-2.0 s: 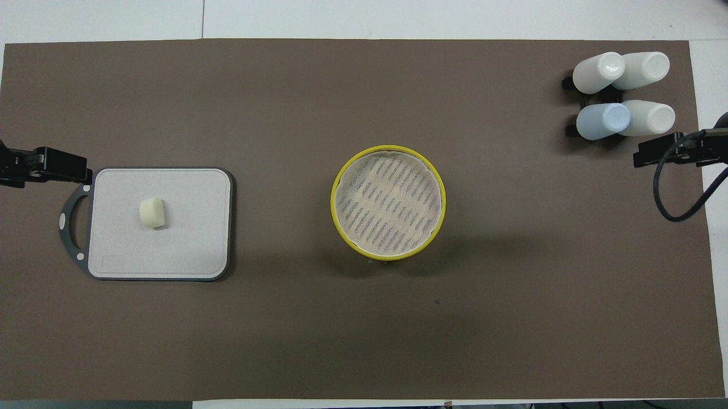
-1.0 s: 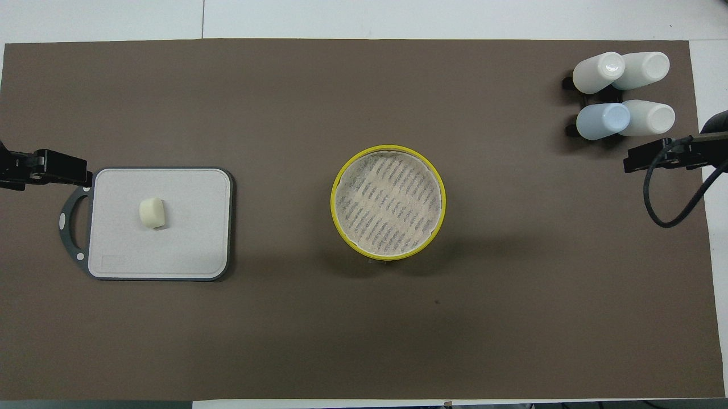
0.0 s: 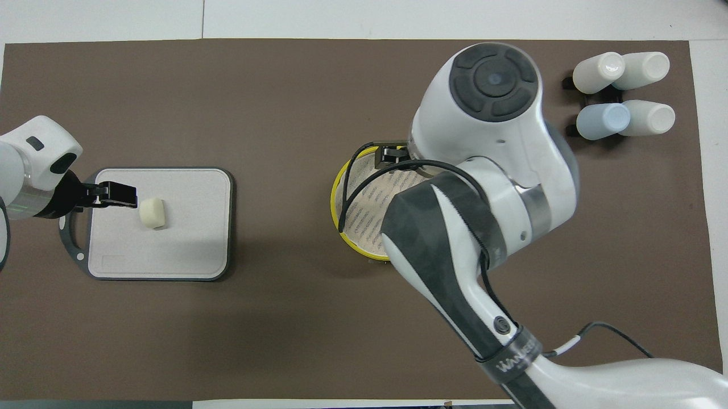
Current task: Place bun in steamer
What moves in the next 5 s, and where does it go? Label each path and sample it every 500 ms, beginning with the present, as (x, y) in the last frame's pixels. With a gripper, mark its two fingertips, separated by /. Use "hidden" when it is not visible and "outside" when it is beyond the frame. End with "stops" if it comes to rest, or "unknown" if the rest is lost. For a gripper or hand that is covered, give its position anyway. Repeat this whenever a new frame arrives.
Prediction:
small white bun: (152, 212) (152, 212) (152, 212) (152, 212) (152, 212) (152, 212) (152, 212) (152, 212) (152, 212) (168, 197) (291, 193)
yellow-rimmed woven steamer lid: (388, 202) (388, 202) (388, 202) (388, 202) (389, 201) (395, 197) (450, 160) (487, 136) (498, 134) hidden hidden
robot's left gripper: (131, 200)/(80, 205) (150, 213)/(105, 218) (157, 205)/(115, 211) (165, 208)/(125, 216) (174, 213)/(136, 222) (171, 211)/(135, 220) (170, 209)/(134, 217) (167, 206)/(136, 213) (161, 208)/(145, 212) (167, 183)/(154, 187) (307, 186)/(293, 193)
robot's right gripper: (445, 169)/(393, 167) (382, 181)/(335, 176) (361, 184)/(314, 179) (358, 189)/(314, 186) (341, 197)/(328, 196) (340, 193)/(336, 193) (397, 144)/(392, 144) (431, 131)/(426, 131) (439, 136)/(434, 136) stops

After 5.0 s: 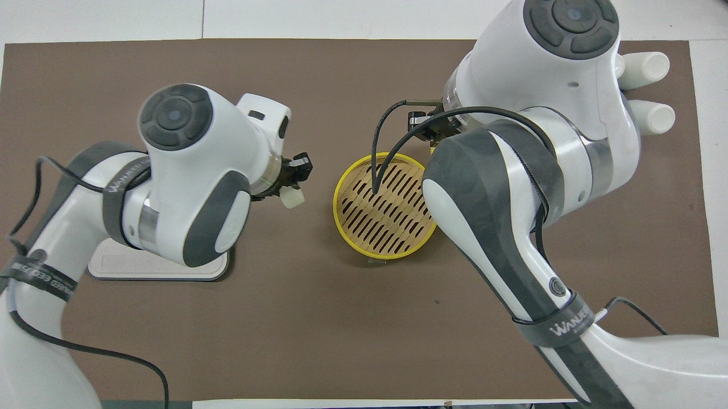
small white bun: (291, 193) hidden hidden hidden hidden (381, 217) hidden hidden hidden hidden hidden
yellow-rimmed woven steamer lid: hidden hidden hidden hidden hidden (508, 148) (473, 159) (427, 179) (397, 193) (395, 198) (389, 201)
robot's left gripper: (297, 184)/(283, 190) (389, 208)/(375, 214) (391, 206)/(378, 211) (385, 212)/(372, 217) (399, 199)/(362, 216) (361, 183)/(320, 203) (278, 174)/(233, 192) (189, 181)/(137, 195) (128, 200)/(72, 213) (105, 199)/(49, 210) (107, 196)/(51, 205)
robot's right gripper: (440, 140)/(435, 140) (441, 144)/(436, 144) (443, 145)/(438, 144) (452, 145)/(447, 145) (454, 150)/(449, 150) (450, 146)/(445, 146) (410, 158)/(405, 158) (352, 186)/(348, 186) (337, 185)/(333, 184) (342, 190)/(338, 189) (335, 196)/(331, 196)

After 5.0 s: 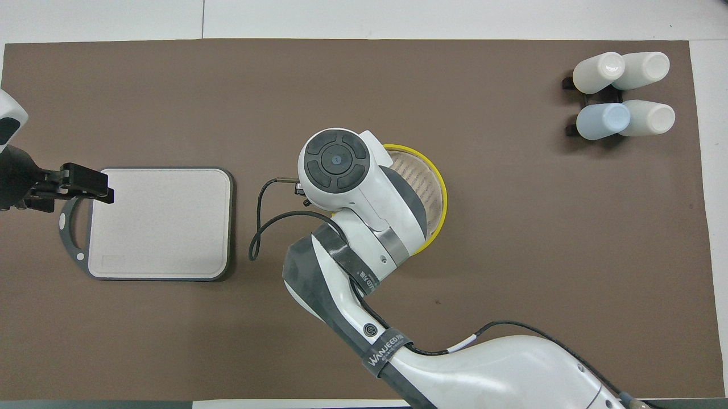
robot's left gripper: (108, 196)/(51, 205) (111, 196)/(55, 205) (113, 193)/(56, 201) (123, 193)/(66, 200) (119, 192)/(61, 199) (113, 192)/(55, 198) stops
robot's right gripper: (336, 196)/(331, 195) (336, 198)/(330, 198) (361, 193)/(323, 187) (392, 171)/(347, 164) (442, 148)/(395, 144) (528, 121)/(476, 124) (623, 142)/(568, 146) (666, 155)/(610, 157) (699, 153)/(642, 151) outside/(671, 162) outside/(670, 163)

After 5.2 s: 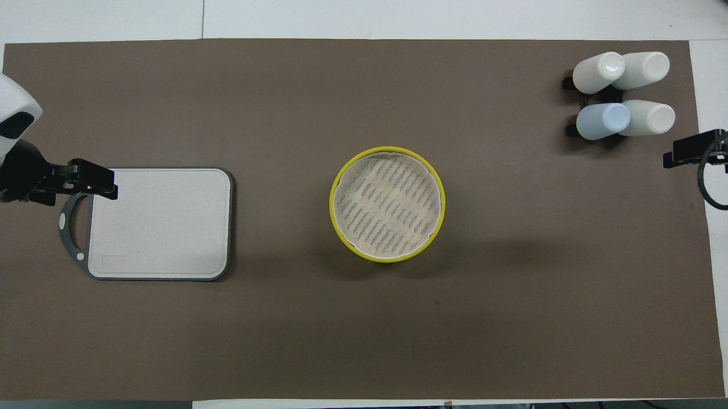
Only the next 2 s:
robot's right gripper: (722, 164)/(663, 160) (691, 161)/(632, 162) (695, 162)/(636, 169) (694, 169)/(636, 175) (694, 170)/(636, 176)

